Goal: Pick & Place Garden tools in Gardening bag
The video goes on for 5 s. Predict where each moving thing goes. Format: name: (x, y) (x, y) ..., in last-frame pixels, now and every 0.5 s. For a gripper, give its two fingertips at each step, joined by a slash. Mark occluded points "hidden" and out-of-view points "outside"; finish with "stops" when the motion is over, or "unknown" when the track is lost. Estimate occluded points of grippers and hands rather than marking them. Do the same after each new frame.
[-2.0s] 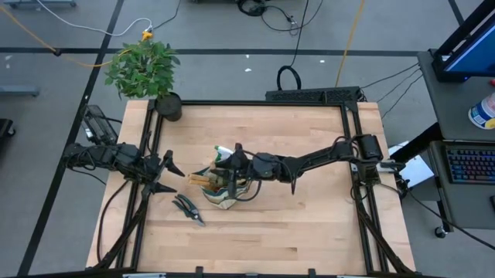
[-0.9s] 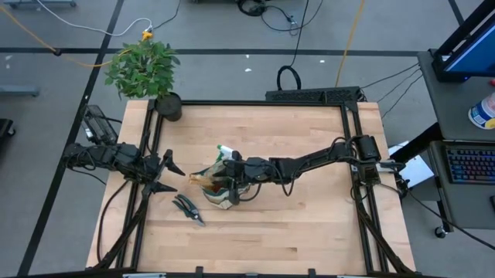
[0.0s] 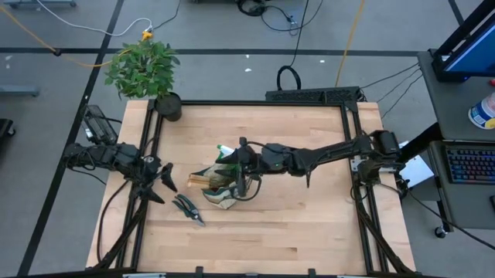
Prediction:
robot's left gripper: (177, 192)/(165, 203) (171, 202)/(164, 209) (176, 194)/(180, 198) (174, 197)/(183, 196) (172, 207)/(183, 203) (173, 207)/(185, 202) (174, 210)/(186, 204) (170, 213)/(183, 207) stops
robot's right gripper: (214, 170)/(215, 162) (228, 166)/(229, 158) (234, 164)/(235, 156) stops

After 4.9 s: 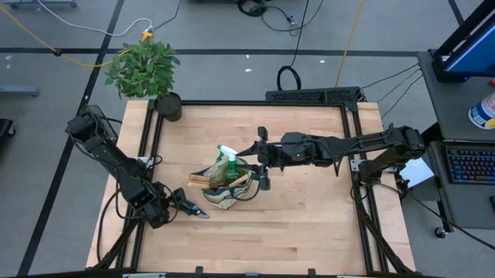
green pruning shears: (189, 208) (189, 208) (189, 207) (189, 205) (190, 206) (190, 206) (190, 206) (190, 207) (186, 207) (178, 218) (180, 215)
robot's left gripper: (168, 211)/(181, 204) (167, 209)/(180, 202) (169, 207)/(182, 199) (170, 202)/(182, 194) (170, 199)/(182, 192) (168, 201)/(181, 193) (164, 203)/(178, 196) (162, 204)/(176, 197) (166, 203)/(174, 199) (171, 198)/(174, 197) (174, 193)/(175, 193)

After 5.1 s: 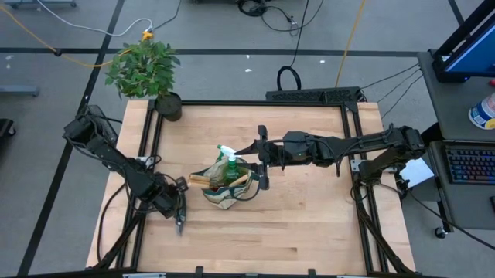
green pruning shears: (180, 214) (182, 208) (182, 208) (182, 208) (182, 207) (178, 207) (175, 208) (190, 196) (210, 167) (223, 161) (229, 172)
robot's left gripper: (174, 192)/(175, 191) (171, 185)/(175, 182) (170, 191)/(177, 188) (172, 196)/(180, 193) (173, 195)/(175, 195) (167, 187)/(169, 186) (174, 192)/(176, 192) (191, 186)/(193, 186) (208, 144)/(210, 145) (220, 148)/(222, 149) (226, 161)/(228, 163)
robot's right gripper: (234, 163)/(234, 154) (234, 163)/(234, 154) (234, 162)/(234, 154) (233, 158)/(234, 150) (233, 154)/(233, 146) (233, 154)/(233, 146) (233, 154)/(233, 146) (233, 154)/(233, 146) (235, 150)/(236, 141) (253, 146)/(254, 137) (254, 147)/(255, 138)

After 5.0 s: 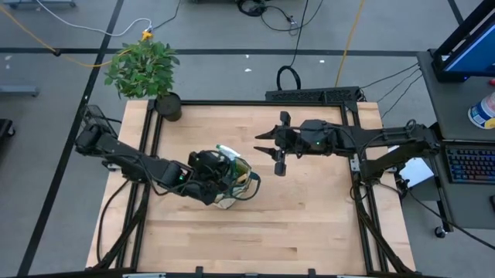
robot's left gripper: (226, 161)/(228, 163) (223, 163)/(228, 167) (219, 157)/(226, 163) (193, 153)/(199, 160) (207, 173)/(212, 179) (196, 154)/(200, 160) (185, 148)/(187, 155) (184, 152)/(185, 159) (187, 163)/(185, 172) stops
robot's right gripper: (254, 147)/(255, 138) (255, 151)/(256, 143) (259, 148)/(260, 139) (285, 151)/(286, 143) (296, 159)/(297, 152) (314, 156)/(314, 149) (316, 157)/(316, 151) (316, 157)/(316, 151) (316, 166)/(315, 160) stops

